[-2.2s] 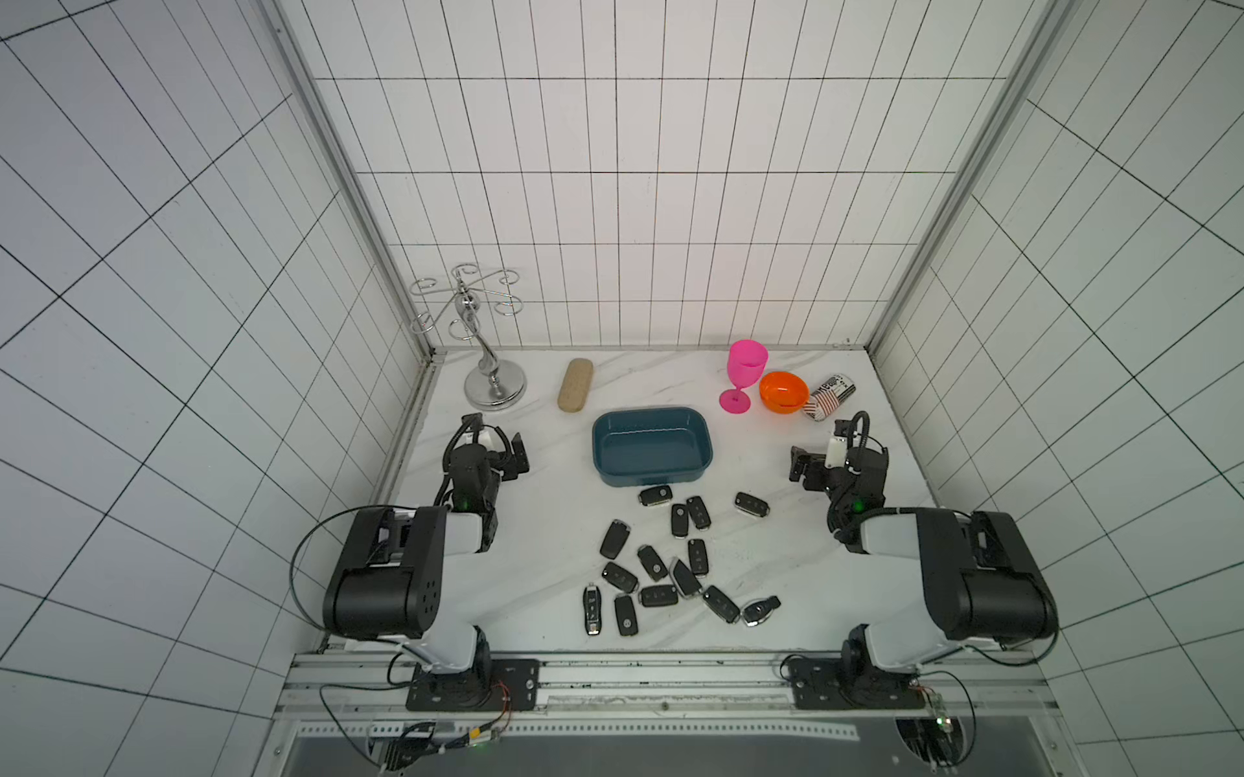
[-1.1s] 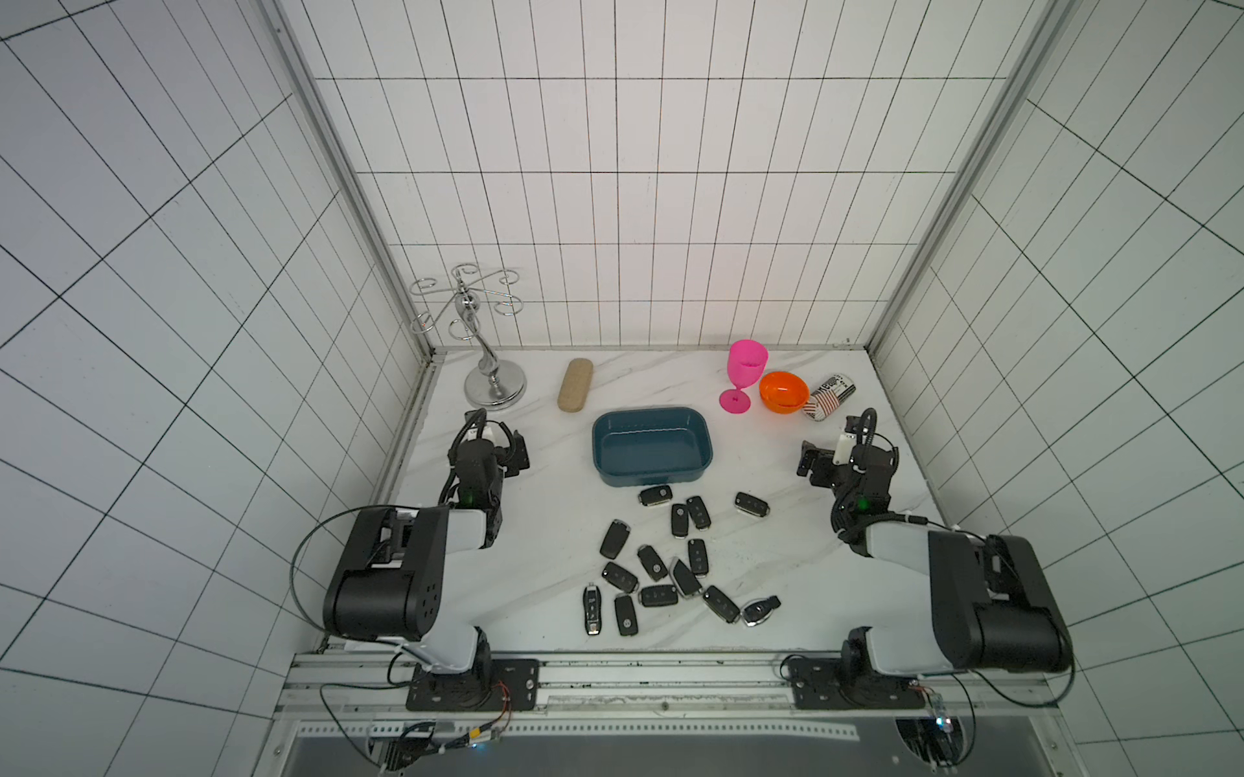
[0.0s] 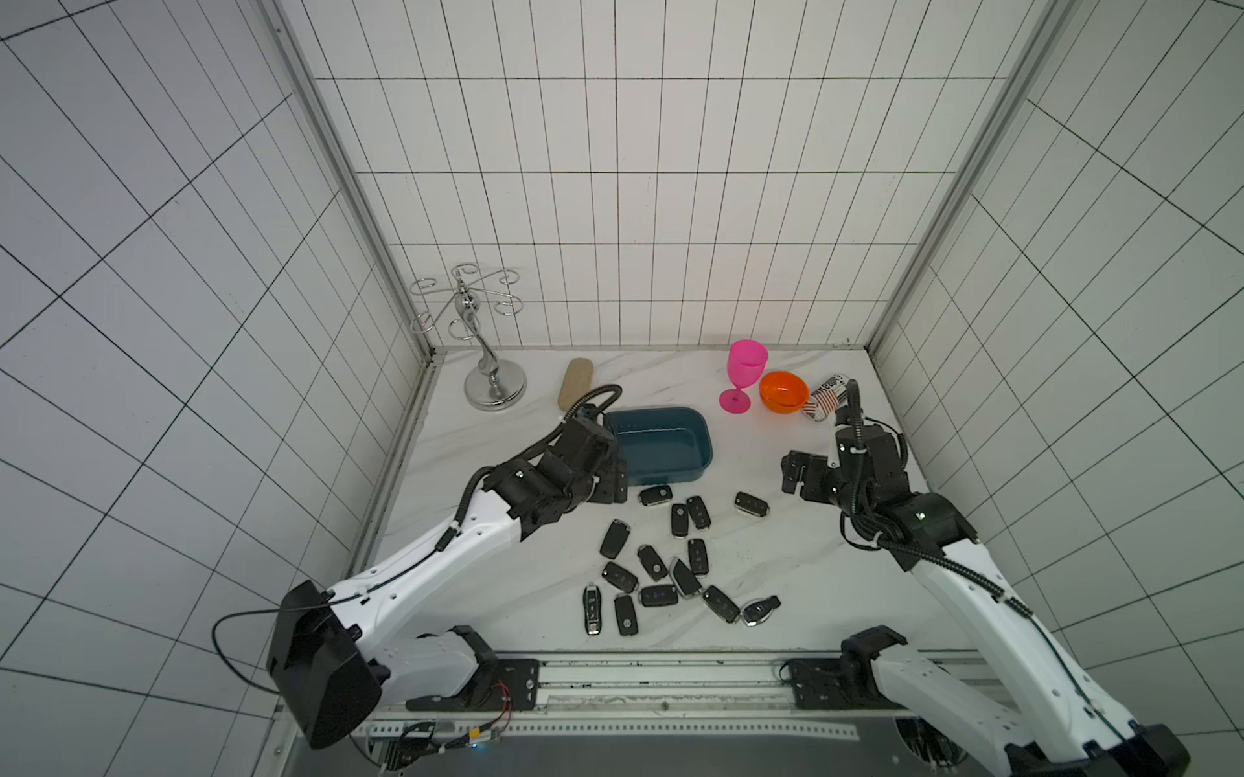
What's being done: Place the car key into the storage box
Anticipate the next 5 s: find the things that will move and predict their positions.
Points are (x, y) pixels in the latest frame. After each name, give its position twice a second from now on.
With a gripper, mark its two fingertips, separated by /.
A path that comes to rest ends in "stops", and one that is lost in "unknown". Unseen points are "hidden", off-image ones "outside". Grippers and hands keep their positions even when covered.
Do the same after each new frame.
left gripper: (620, 472)/(620, 499) (624, 550)/(621, 577) (628, 602)/(623, 629) (605, 618)/(594, 641) (589, 625)/(573, 645) (595, 621)/(580, 642) (602, 610)/(590, 632) (614, 583)/(606, 604) (622, 629)/(614, 647) (610, 636)/(604, 655) (606, 636)/(599, 655)
right gripper: (783, 490)/(789, 455) (772, 513)/(775, 476) (767, 522)/(773, 487) (772, 518)/(788, 487) (768, 526)/(785, 499) (790, 569)/(782, 540) (807, 602)/(780, 571) (811, 608)/(781, 579) (812, 612)/(781, 581) stops

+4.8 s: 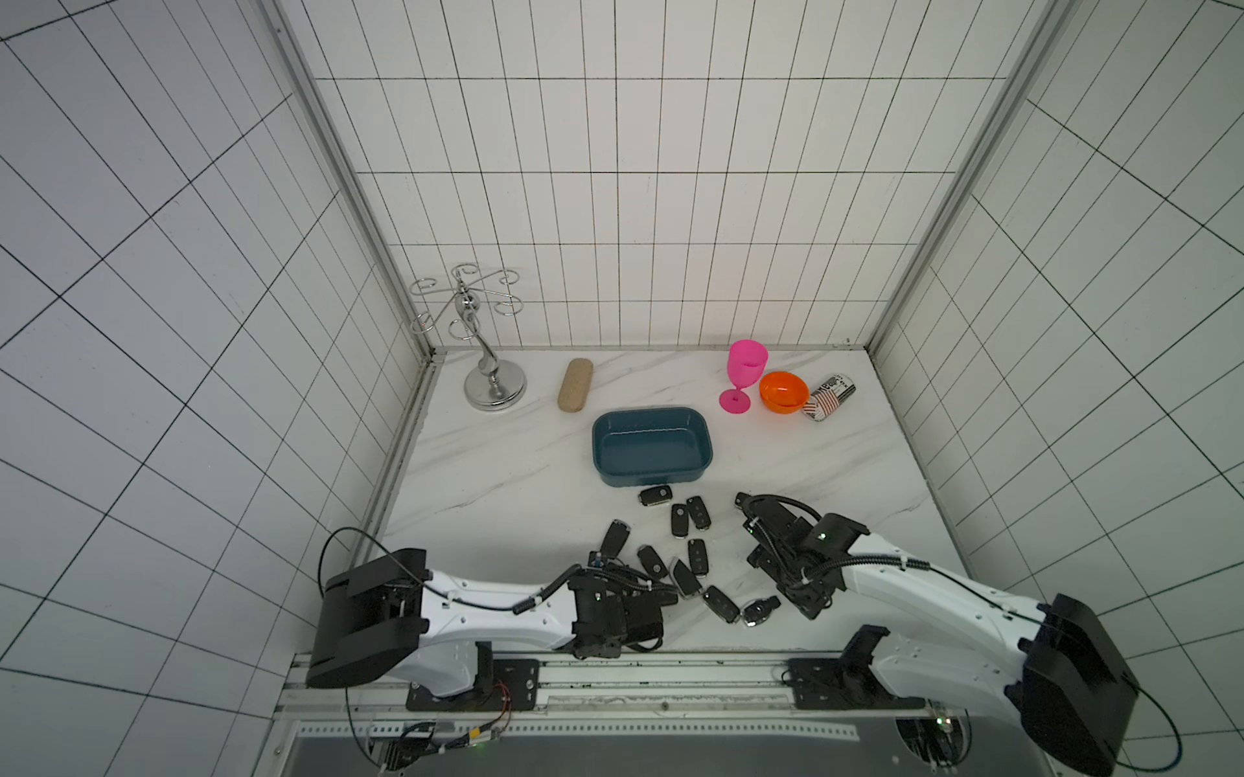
left gripper: (606, 637)/(601, 657) (604, 633)/(597, 653) (608, 637)/(603, 653) (624, 548)/(615, 562) (648, 438)/(641, 452) (655, 435)/(649, 447) (667, 451)/(661, 462) (674, 451)/(669, 462) (680, 439)/(673, 455) (686, 425)/(680, 445) (634, 398)/(630, 425)

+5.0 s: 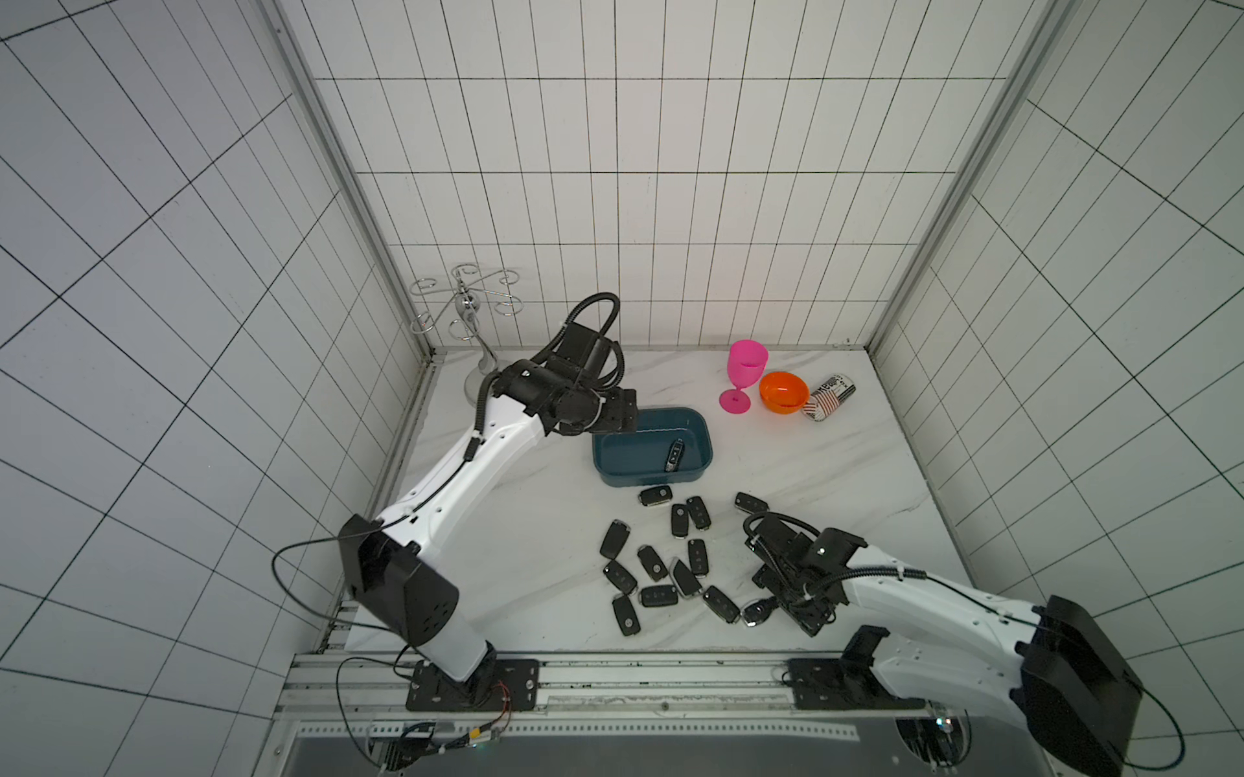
black car key with chrome end: (760, 610) (760, 610) (760, 615) (760, 618) (768, 583) (702, 486) (646, 459) (620, 453) stops
left gripper: (634, 398)/(630, 425) (591, 416)/(591, 447) (588, 417)/(588, 448) (587, 418)/(587, 449) (579, 423)/(583, 455) (556, 431)/(564, 460) stops
right gripper: (811, 633)/(777, 598) (791, 627)/(754, 591) (784, 626)/(754, 597) (777, 624)/(756, 602) (781, 589)/(758, 571) (711, 488)/(690, 476) (657, 457)/(637, 448) (632, 449)/(613, 442) stops

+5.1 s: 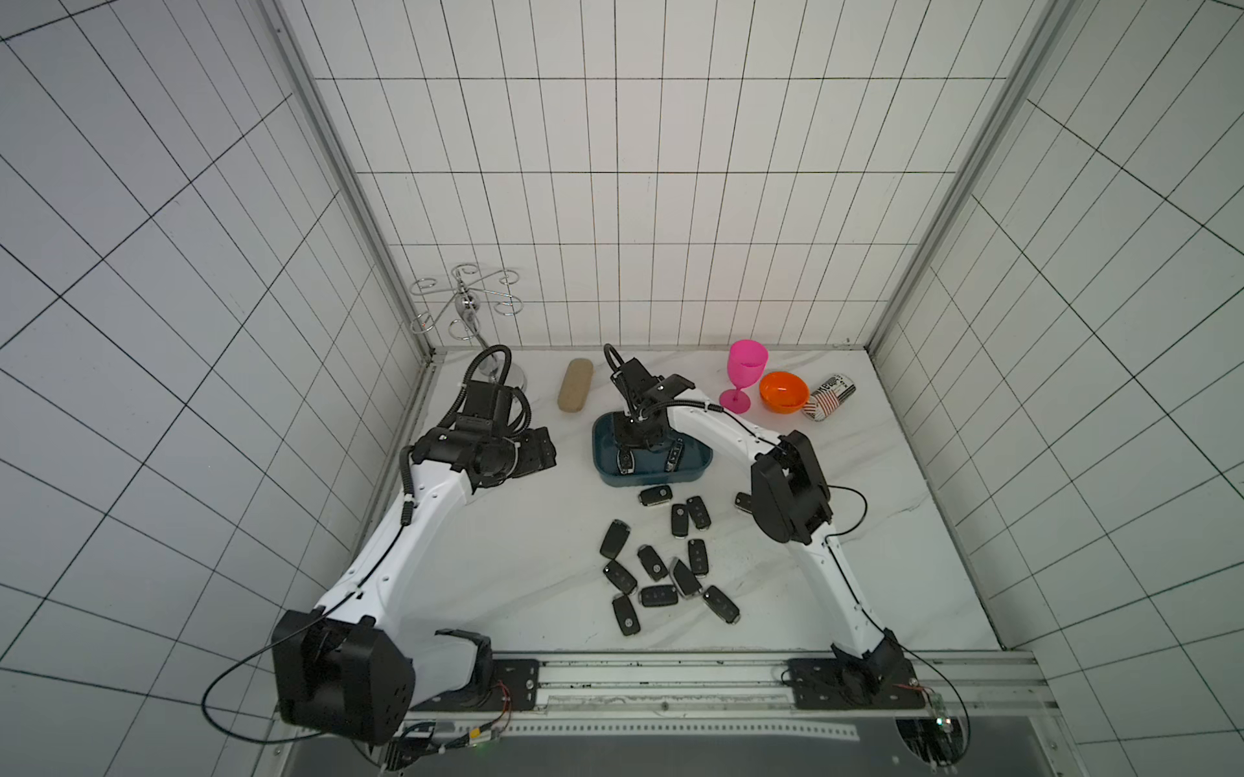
black car key: (750, 505) (750, 505) (750, 505) (750, 505) (750, 505) (750, 505) (750, 505) (750, 505) (750, 505) (750, 503) (723, 471)
left gripper: (546, 431)/(554, 460) (547, 433)/(556, 463) (550, 438)/(559, 467) (552, 442)/(562, 473) (554, 445)/(564, 476) (582, 476)/(586, 507) (623, 520)/(619, 551) (638, 531)/(631, 559) (635, 542)/(624, 564) (629, 549)/(619, 567) (625, 539)/(616, 556)
right gripper: (638, 449)/(616, 441) (657, 461)/(641, 441) (694, 491)/(690, 462) (736, 521)/(735, 487) (727, 499)/(737, 470) (724, 496)/(734, 467) (725, 494)/(735, 466) (733, 500)/(739, 476) (738, 504)/(744, 486) (739, 505)/(744, 488) (712, 476)/(715, 456)

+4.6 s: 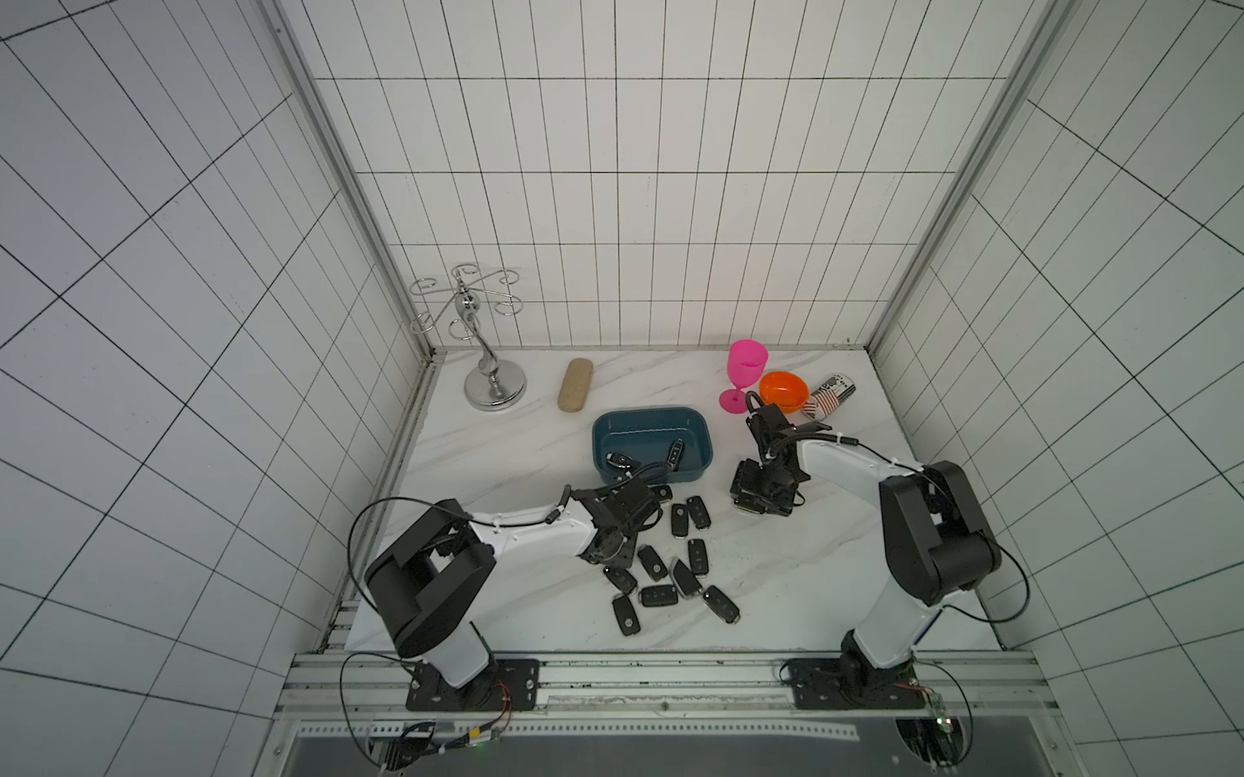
black car key: (750, 503) (716, 463) (680, 431) (662, 433) (659, 436) (655, 436) (648, 439) (645, 445) hidden (647, 445) (647, 445)
left gripper: (628, 550)/(618, 567) (625, 536)/(615, 553) (623, 523)/(614, 543) (629, 530)/(619, 556) (631, 541)/(620, 563) (624, 536)/(615, 551) (620, 511)/(612, 526) (627, 470)/(618, 485) (633, 453)/(623, 466) stops
right gripper: (739, 505)/(744, 488) (705, 468)/(708, 449) (671, 438)/(671, 418) (652, 439)/(654, 420) (649, 442)/(651, 422) (646, 442)/(647, 419) (648, 434)/(648, 408) (688, 456)/(686, 424) (724, 535)/(721, 498) (728, 599)/(716, 561) (722, 623)/(704, 587)

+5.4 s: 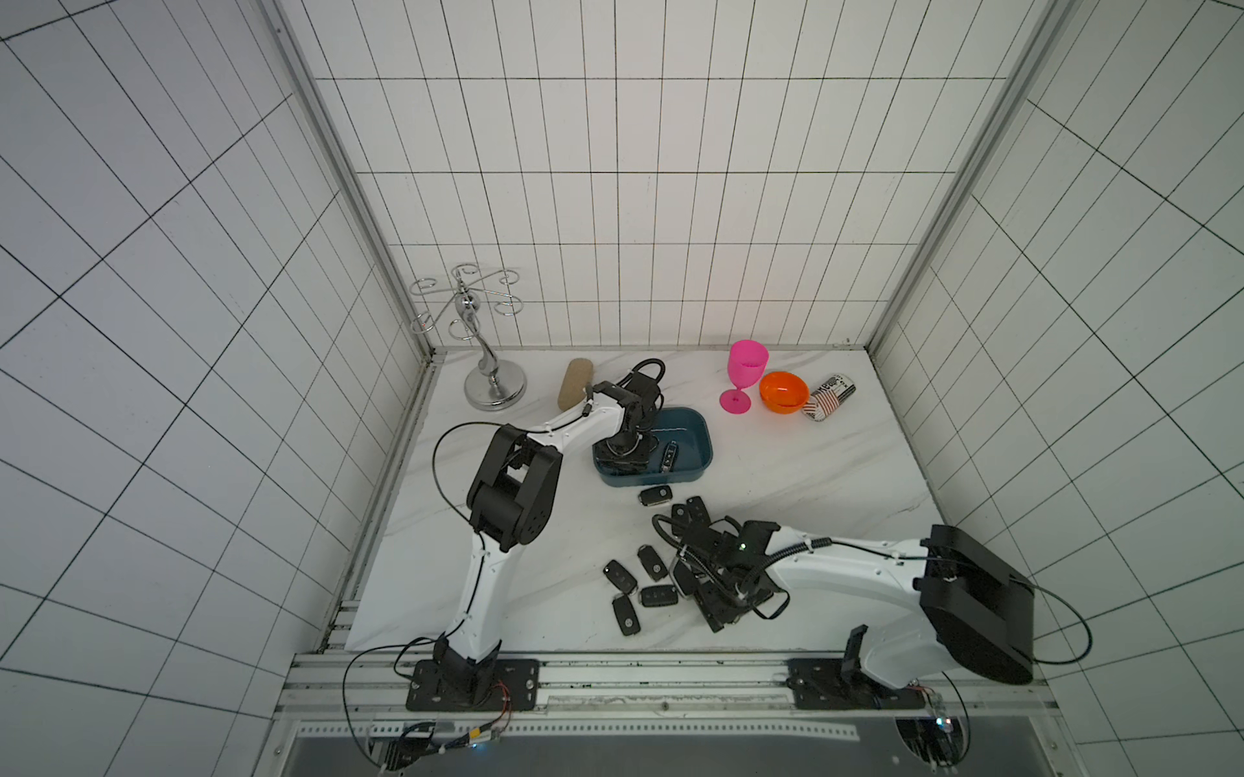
black car key: (721, 604) (723, 604) (735, 587) (692, 466) (659, 439) (667, 434) (671, 432) (673, 443) stops
left gripper: (638, 456)/(624, 472) (640, 453)/(614, 460) (606, 490)/(601, 517) (608, 592)/(597, 618) (634, 600)/(622, 622) (642, 613)/(631, 635) (650, 628)/(638, 652) (652, 639)/(641, 662) (654, 639)/(645, 658) (649, 632)/(639, 647) (641, 633)/(632, 649)
right gripper: (715, 627)/(698, 592) (727, 624)/(709, 596) (737, 606)/(719, 577) (692, 484)/(678, 456) (659, 451)/(649, 427) (666, 445)/(656, 422) (669, 442)/(659, 419) (673, 453)/(661, 432) (672, 454)/(660, 433) (669, 453)/(657, 431) (663, 456)/(649, 431)

